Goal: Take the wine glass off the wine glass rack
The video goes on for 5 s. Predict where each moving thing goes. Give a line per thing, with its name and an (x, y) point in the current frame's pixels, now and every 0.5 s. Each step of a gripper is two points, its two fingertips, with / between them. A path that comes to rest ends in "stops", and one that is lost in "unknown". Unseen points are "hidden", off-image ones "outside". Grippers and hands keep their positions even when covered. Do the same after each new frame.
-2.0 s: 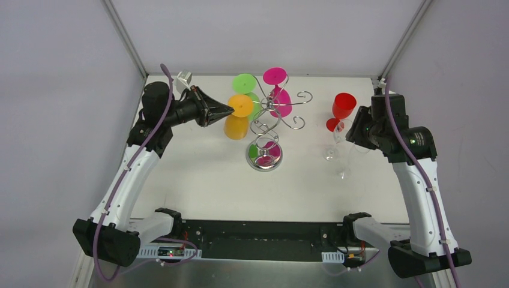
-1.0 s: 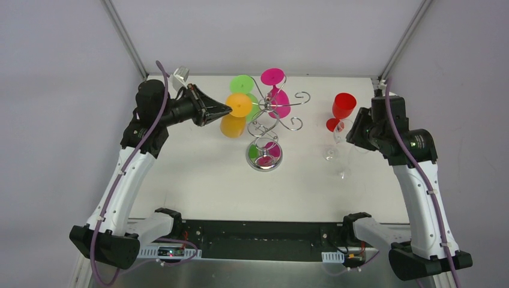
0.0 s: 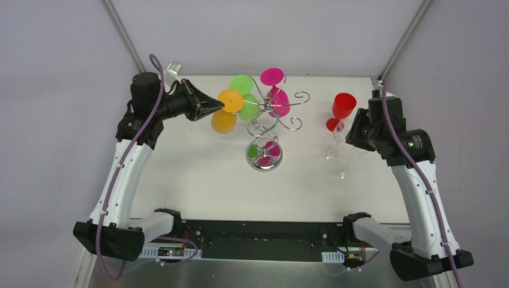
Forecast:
orange wine glass: (226, 114) (229, 110) (240, 112) (241, 115) (239, 122) (236, 134) (237, 151) (246, 170) (251, 177) (256, 177) (258, 172)
robot's left gripper: (224, 103)/(224, 103) (226, 98)/(226, 98) (239, 100)/(239, 100) (242, 105)/(242, 105) (237, 115)/(237, 114) (230, 130)/(230, 130) (226, 151)/(226, 151) (241, 183)/(241, 183) (247, 193)/(247, 193) (254, 200)/(254, 200) (255, 199)/(256, 199)
robot's right gripper: (348, 137)/(357, 139) (348, 136)/(357, 139) (348, 136)/(356, 139) (347, 138)/(356, 140) (347, 138)/(356, 141) (338, 139)/(347, 141) (317, 151)/(324, 153) (291, 169)/(297, 170) (275, 174)/(281, 180) (262, 179)/(269, 185) (255, 189)/(261, 194)

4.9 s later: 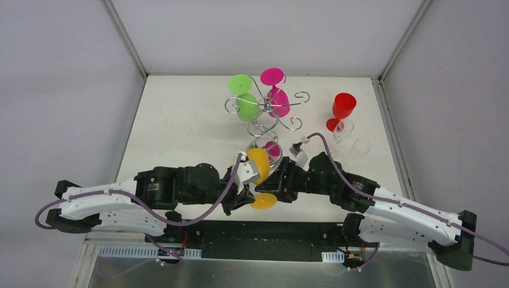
orange wine glass: (258, 173) (257, 171) (258, 170) (266, 176) (271, 181) (268, 185) (263, 191) (257, 194) (255, 195) (257, 196) (257, 190)
robot's left gripper: (255, 199)/(255, 199) (257, 201)/(257, 202) (254, 199)/(255, 203) (245, 191)/(252, 208) (233, 182)/(244, 197) (223, 180)/(233, 187) (224, 184)/(233, 186) (231, 188)/(239, 189) (235, 189)/(238, 190) (238, 190)/(238, 190) (241, 182)/(241, 182)
robot's right gripper: (256, 188)/(262, 194) (254, 192)/(256, 194) (255, 194)/(255, 194) (267, 201)/(267, 201) (280, 205)/(281, 205) (282, 204)/(282, 204) (280, 206)/(280, 205) (273, 201)/(273, 201) (271, 202)/(271, 201) (273, 202)/(273, 200) (279, 195)/(280, 183)

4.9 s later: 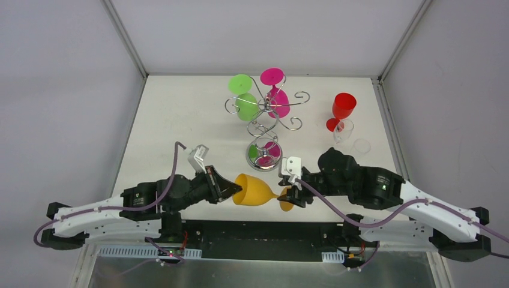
orange wine glass: (258, 192) (246, 174) (227, 150) (208, 125) (201, 115) (199, 109) (196, 104) stops
robot's left gripper: (241, 186)/(241, 186) (228, 172)/(228, 172) (211, 152)/(211, 152) (189, 125)/(190, 125) (181, 104)/(181, 104) (182, 102)/(182, 102) (182, 99)/(182, 99) (185, 98)/(185, 98) (186, 99)/(186, 99) (183, 103)/(189, 101) (179, 95)/(188, 91)
robot's right gripper: (278, 197)/(279, 185) (283, 192)/(287, 178) (284, 176)/(297, 159) (297, 174)/(312, 158) (304, 178)/(319, 164) (302, 183)/(317, 168) (303, 184)/(318, 169) (302, 186)/(317, 171) stops

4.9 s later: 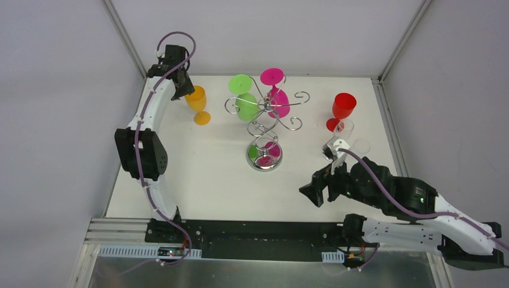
robot's left gripper: (179, 96)/(188, 93) (184, 88)/(193, 83) (198, 86)/(206, 79) (213, 89)/(218, 80) (227, 85)/(231, 76) (229, 83)/(232, 76) (233, 84)/(236, 78) (237, 84)/(239, 80) (241, 84)/(242, 82) (241, 80)/(242, 79) (239, 78)/(239, 77)

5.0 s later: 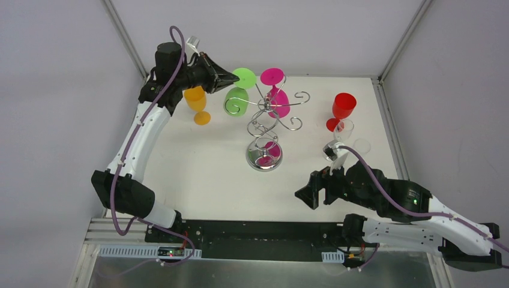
green wine glass: (239, 93) (240, 89) (242, 92) (244, 95) (235, 99) (216, 104) (202, 108) (203, 121) (214, 145) (230, 165) (250, 175)
robot's left gripper: (239, 77)/(239, 77) (241, 72)/(241, 71) (250, 71)/(251, 71) (250, 80)/(250, 79) (241, 84)/(241, 84) (223, 92)/(224, 92) (208, 99)/(208, 99) (208, 119)/(208, 119) (219, 148)/(220, 148) (234, 175)/(235, 175) (259, 192)/(259, 193)
robot's right gripper: (296, 192)/(312, 181) (296, 193)/(312, 182) (297, 193)/(314, 181) (296, 193)/(313, 181) (291, 194)/(308, 183) (289, 193)/(306, 182) (290, 189)/(309, 179) (286, 187)/(307, 178) (279, 184)/(298, 179) (272, 181)/(287, 184) (274, 180)/(286, 188)

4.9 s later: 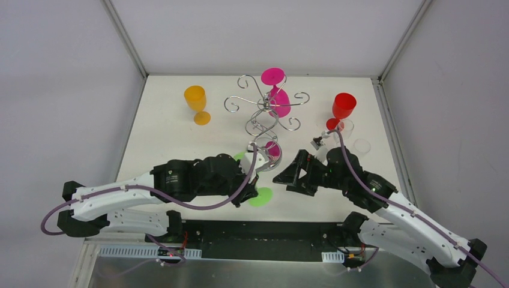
green wine glass: (248, 175) (261, 173) (264, 172) (266, 171) (265, 170) (270, 176) (280, 179) (283, 178) (281, 180) (276, 181) (272, 181)
robot's left gripper: (258, 193)/(258, 193) (269, 197)/(269, 198) (274, 197)/(274, 198) (273, 197)/(274, 198) (272, 198)/(273, 199) (266, 193)/(271, 206) (253, 180)/(261, 190) (245, 170)/(253, 176) (247, 164)/(252, 164) (250, 167)/(253, 165) (250, 171)/(253, 170)
robot's right gripper: (274, 179)/(286, 187) (271, 178)/(280, 186) (267, 181)/(272, 188) (264, 189)/(267, 193) (264, 193)/(264, 193) (269, 198)/(269, 198) (283, 203)/(284, 203) (291, 199)/(291, 199) (293, 200)/(293, 199) (291, 196)/(291, 195) (287, 195)/(287, 195)

